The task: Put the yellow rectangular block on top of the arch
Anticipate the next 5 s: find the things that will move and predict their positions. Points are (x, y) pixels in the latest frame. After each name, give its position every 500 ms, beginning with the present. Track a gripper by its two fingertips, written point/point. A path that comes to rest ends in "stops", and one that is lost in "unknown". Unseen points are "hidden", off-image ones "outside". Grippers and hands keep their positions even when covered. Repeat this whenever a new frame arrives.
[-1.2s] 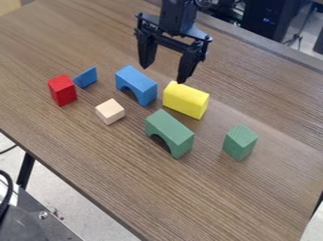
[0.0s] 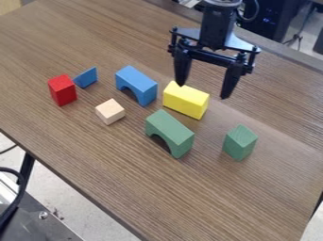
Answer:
yellow rectangular block: (186, 100) (186, 100) (186, 100) (186, 100) (186, 102) (186, 104) (189, 90) (188, 75) (166, 73) (144, 71) (139, 69)
black robot gripper: (180, 86)/(224, 98) (183, 83)/(218, 84) (207, 112)/(230, 97) (190, 110)/(206, 91) (183, 113)/(199, 96) (176, 116)/(192, 101) (176, 102)/(195, 86) (173, 87)/(196, 71) (151, 85)/(174, 71) (130, 83)/(153, 70) (126, 82)/(148, 69)

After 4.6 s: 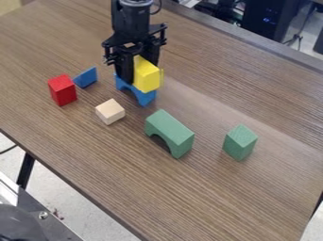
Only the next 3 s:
yellow rectangular block: (139, 71) (139, 69) (138, 67) (136, 67) (132, 70) (131, 72) (131, 72)
black robot gripper: (126, 83)/(149, 70) (126, 82)/(148, 69) (125, 79)/(148, 67) (123, 79)/(146, 66) (119, 83)/(143, 68) (117, 88)/(145, 70) (118, 73)/(148, 60)

